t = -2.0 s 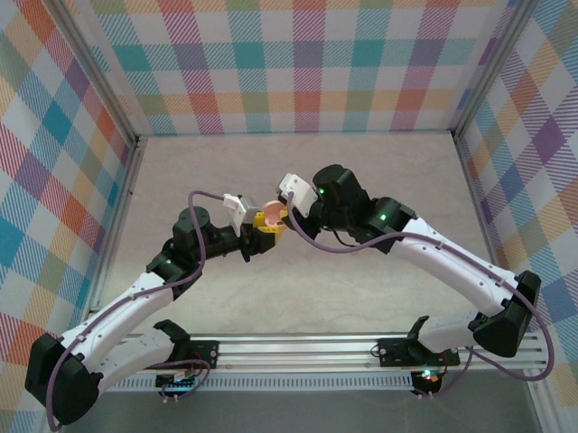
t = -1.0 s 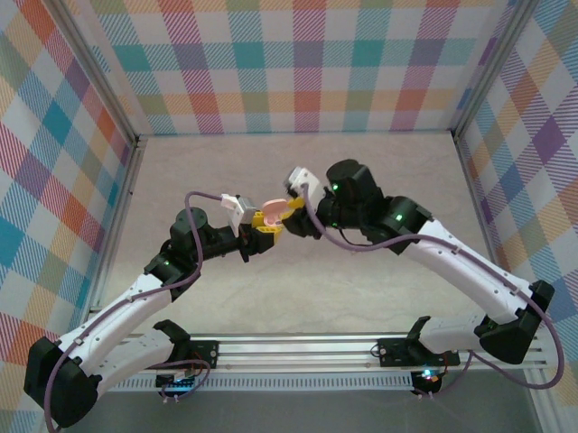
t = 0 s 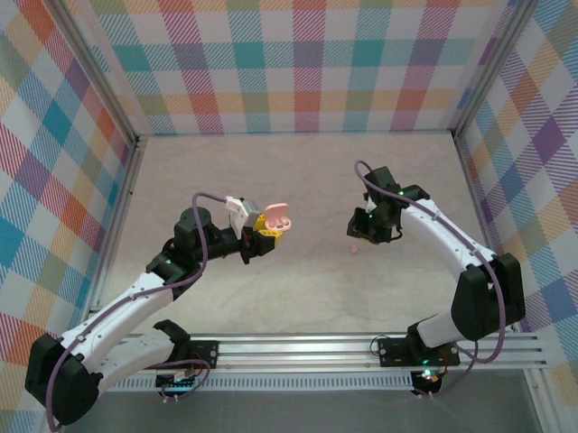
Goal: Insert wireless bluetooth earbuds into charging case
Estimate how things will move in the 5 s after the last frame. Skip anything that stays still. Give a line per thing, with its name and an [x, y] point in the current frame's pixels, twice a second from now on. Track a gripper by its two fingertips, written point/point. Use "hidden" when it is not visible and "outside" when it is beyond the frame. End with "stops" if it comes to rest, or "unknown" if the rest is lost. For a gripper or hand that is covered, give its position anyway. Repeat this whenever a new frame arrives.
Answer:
pink earbud: [354, 250] [354, 250] [353, 249] [353, 247] [353, 246] hidden hidden hidden [345, 234] stops
robot's right gripper: [351, 231]/[359, 234] [347, 246]/[356, 249] [345, 247]/[355, 250] [344, 230]/[353, 232] [345, 242]/[350, 243] [348, 250]/[352, 251] [351, 235]/[358, 236] [345, 227]/[352, 228] [339, 229]/[346, 231] [342, 225]/[351, 227] [333, 226]/[340, 225]

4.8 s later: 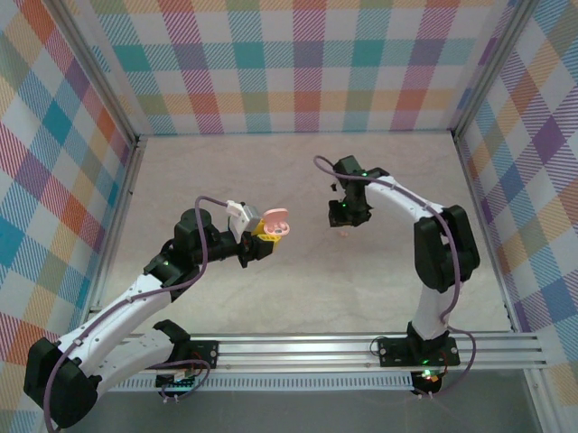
robot's left gripper: [274, 225]/[280, 235] [273, 226]/[279, 236] [272, 226]/[278, 236] [272, 226]/[278, 236] [272, 226]/[278, 237] [273, 218]/[279, 229] [277, 215]/[282, 225] stops
robot's right gripper: [335, 221]/[342, 221] [337, 227]/[344, 225] [337, 231]/[344, 229] [338, 232]/[342, 231] [335, 220]/[339, 220] [331, 194]/[335, 196] [299, 198]/[303, 199] [272, 210]/[276, 210] [266, 209]/[269, 210] stops

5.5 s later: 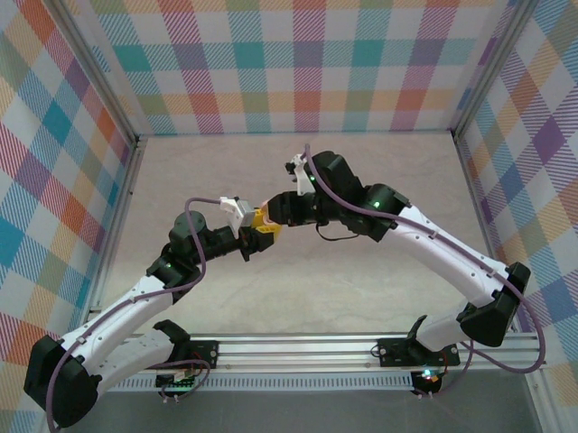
pink charging case: [274, 213] [275, 214] [274, 215] [274, 215] [275, 216] [278, 212] [280, 207] [281, 202] [283, 205] [284, 210] [285, 215]
robot's left gripper: [274, 214]/[280, 224] [274, 214]/[280, 224] [273, 216]/[279, 226] [273, 218]/[279, 228] [273, 216]/[279, 227] [277, 211]/[283, 221] [279, 204]/[284, 214] [284, 201]/[290, 211] [284, 199]/[292, 213] [266, 193]/[287, 221] [242, 199]/[271, 215]
robot's right gripper: [266, 206]/[275, 205] [272, 190]/[280, 189] [271, 184]/[280, 182] [270, 198]/[277, 196] [285, 209]/[296, 207] [284, 202]/[292, 208] [283, 200]/[289, 209] [282, 201]/[284, 208] [283, 202]/[284, 207] [289, 188]/[292, 194] [283, 210]/[287, 214]

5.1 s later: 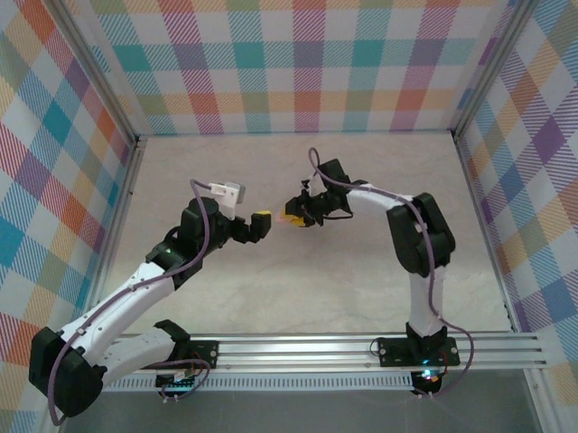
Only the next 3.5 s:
robot's left gripper: [236, 200]/[267, 212] [220, 208]/[252, 212] [215, 211]/[247, 215] [204, 204]/[238, 209] [192, 208]/[225, 214] [193, 215]/[224, 218] [185, 213]/[216, 213] [186, 213]/[216, 212]
robot's right gripper: [281, 215]/[286, 219] [281, 218]/[287, 221] [279, 216]/[295, 222] [297, 200]/[324, 204] [365, 196]/[398, 194] [393, 208]/[425, 212] [390, 204]/[420, 207] [388, 203]/[418, 205]

